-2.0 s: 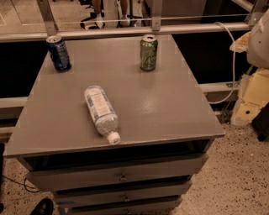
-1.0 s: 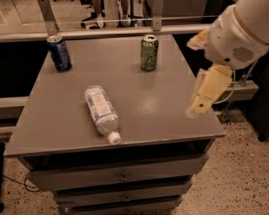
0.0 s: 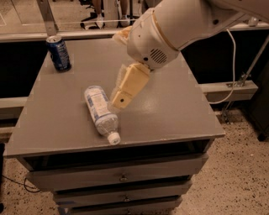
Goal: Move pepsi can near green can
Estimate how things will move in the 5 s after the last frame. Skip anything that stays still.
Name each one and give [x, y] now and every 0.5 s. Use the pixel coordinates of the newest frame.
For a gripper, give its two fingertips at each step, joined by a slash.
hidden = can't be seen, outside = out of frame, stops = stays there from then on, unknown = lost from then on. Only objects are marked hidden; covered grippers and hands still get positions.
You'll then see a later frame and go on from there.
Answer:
blue pepsi can: [59, 54] [59, 54] [59, 54] [59, 54] [59, 54] [59, 54] [59, 54] [57, 54] [55, 55] [66, 48] [70, 42]
robot gripper: [112, 109]/[113, 38] [100, 104]/[103, 37] [87, 92]/[93, 32] [78, 88]/[87, 35] [71, 85]/[85, 39] [60, 77]/[78, 35] [48, 71]/[69, 34] [46, 65]/[61, 39] [44, 60]/[53, 45] [56, 53]/[64, 38] [60, 47]/[69, 30]

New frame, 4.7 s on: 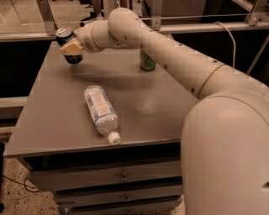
blue pepsi can: [69, 46] [71, 40] [72, 34] [89, 58] [109, 60] [127, 56] [151, 51] [162, 54] stops
robot gripper: [61, 50]/[68, 35] [60, 46]/[69, 28] [60, 41]/[70, 21] [77, 67]/[88, 43] [98, 68]/[109, 46] [117, 62]/[127, 43] [141, 55]/[151, 39] [152, 58]/[162, 43] stops

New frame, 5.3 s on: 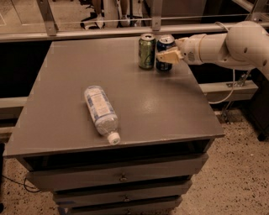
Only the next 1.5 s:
robot gripper: [157, 56]/[166, 43] [155, 66]/[176, 40] [164, 68]/[191, 37] [173, 67]/[203, 35]

